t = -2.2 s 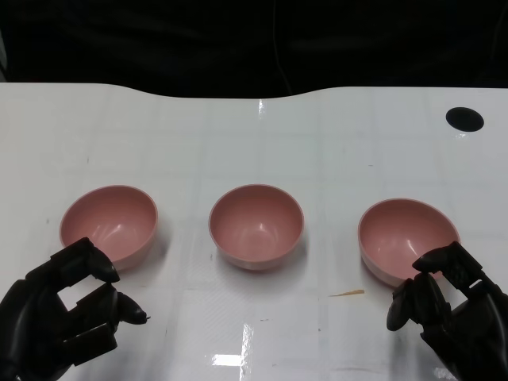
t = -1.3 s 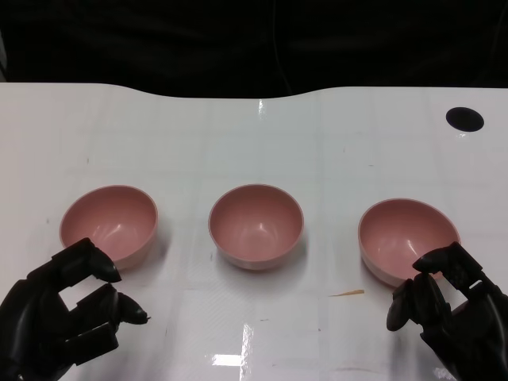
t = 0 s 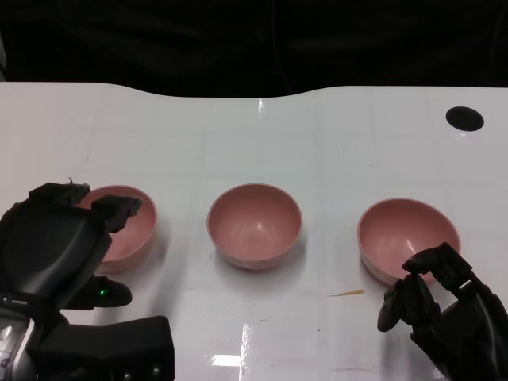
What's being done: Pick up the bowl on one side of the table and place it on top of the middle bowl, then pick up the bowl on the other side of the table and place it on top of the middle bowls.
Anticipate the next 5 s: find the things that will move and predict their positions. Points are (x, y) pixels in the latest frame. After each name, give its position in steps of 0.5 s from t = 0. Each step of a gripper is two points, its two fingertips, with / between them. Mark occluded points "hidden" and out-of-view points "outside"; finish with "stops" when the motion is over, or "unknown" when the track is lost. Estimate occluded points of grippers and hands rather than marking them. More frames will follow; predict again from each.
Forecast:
pink bowl: (110, 228) (110, 228) (110, 228) (106, 225) (109, 211) (126, 189) (157, 144) (211, 129) (241, 152) (247, 180) (250, 198)
left gripper: (130, 296)/(141, 203) (129, 290)/(134, 208) (132, 285)/(138, 214) (130, 276)/(137, 219) (128, 262)/(135, 215) (136, 237)/(138, 195) (157, 196)/(159, 153) (202, 184)/(209, 141) (227, 203)/(238, 162) (232, 223)/(245, 185) (236, 237)/(250, 200)
right gripper: (382, 329)/(403, 267) (382, 329)/(403, 267) (381, 330)/(403, 268) (381, 331)/(402, 269) (381, 332)/(402, 270) (380, 334)/(402, 272) (379, 334)/(401, 272) (378, 334)/(399, 272) (376, 334)/(397, 272) (373, 334)/(395, 272) (371, 334)/(394, 273)

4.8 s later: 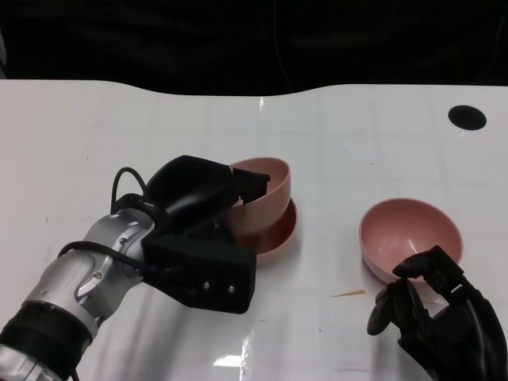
pink bowl: (250, 197) (251, 200) (271, 206) (250, 212) (247, 213) stops
left gripper: (235, 236)/(249, 199) (237, 240)/(250, 202) (254, 239)/(290, 187) (264, 252)/(291, 182) (265, 252)/(288, 184) (247, 257)/(266, 204) (205, 260)/(220, 235) (151, 334)/(141, 277) (144, 364)/(131, 298) (145, 361)/(135, 294) (146, 358)/(138, 290)
right gripper: (371, 333)/(394, 272) (371, 335)/(394, 274) (371, 335)/(393, 274) (371, 336)/(393, 274) (371, 338)/(393, 276) (373, 339)/(394, 277) (375, 338)/(398, 276) (380, 338)/(402, 277) (402, 313)/(414, 271) (395, 308)/(394, 252) (389, 303)/(374, 233)

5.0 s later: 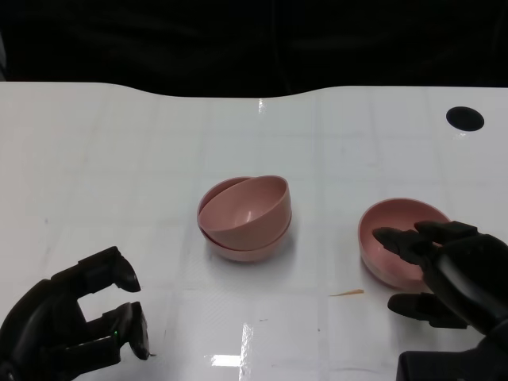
pink bowl: (409, 242) (409, 242) (409, 242) (414, 239) (404, 225) (397, 213) (391, 203) (378, 182) (355, 148) (293, 152) (263, 162)
left gripper: (146, 358)/(138, 290) (148, 356)/(141, 289) (148, 356)/(141, 289) (151, 352)/(141, 286) (151, 347)/(140, 280) (151, 345)/(140, 277) (152, 344)/(141, 277) (153, 344)/(142, 277) (154, 344)/(143, 278) (157, 345)/(147, 279) (158, 345)/(148, 280)
right gripper: (389, 303)/(374, 233) (391, 302)/(375, 234) (391, 302)/(375, 234) (388, 298)/(380, 243) (383, 277)/(373, 236) (380, 262)/(373, 227) (379, 251)/(376, 215) (371, 232)/(370, 197) (356, 203)/(351, 167) (304, 211)/(294, 176) (279, 222)/(265, 188)

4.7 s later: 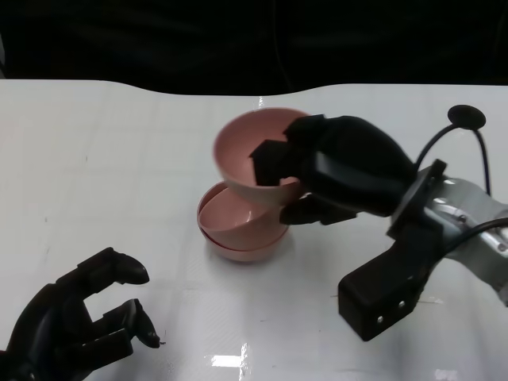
pink bowl: (264, 157) (262, 166) (259, 174) (259, 182) (262, 190) (254, 186) (243, 191) (253, 197) (255, 198) (248, 198) (243, 200)
left gripper: (158, 345)/(148, 279) (157, 345)/(147, 281) (157, 345)/(146, 282) (157, 347)/(145, 286) (157, 352)/(146, 291) (159, 351)/(147, 290) (161, 351)/(148, 290) (163, 351)/(150, 290) (165, 351)/(152, 289) stops
right gripper: (280, 217)/(267, 183) (277, 225)/(264, 191) (275, 232)/(261, 198) (274, 238)/(260, 205) (275, 244)/(263, 210) (268, 240)/(255, 208) (261, 245)/(242, 217) (267, 249)/(251, 219) (266, 250)/(251, 218) (261, 249)/(243, 217) (259, 255)/(228, 207)

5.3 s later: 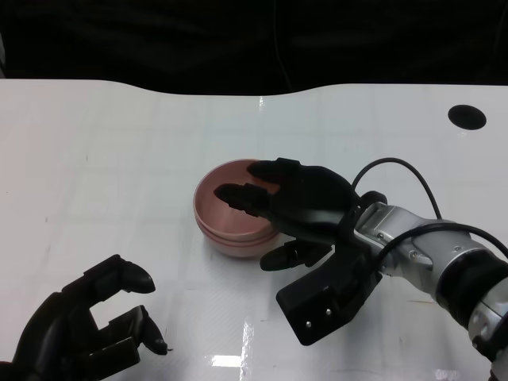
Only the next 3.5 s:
left gripper: (167, 352)/(154, 290) (167, 353)/(154, 291) (165, 351)/(152, 287) (161, 348)/(148, 283) (157, 345)/(145, 281) (152, 345)/(140, 281) (150, 341)/(137, 278) (150, 338)/(136, 275)
right gripper: (261, 264)/(215, 191) (263, 265)/(215, 194) (309, 247)/(262, 154) (367, 242)/(352, 192) (395, 341)/(356, 310) (401, 350)/(382, 311) (411, 332)/(409, 293) (421, 317)/(432, 279)

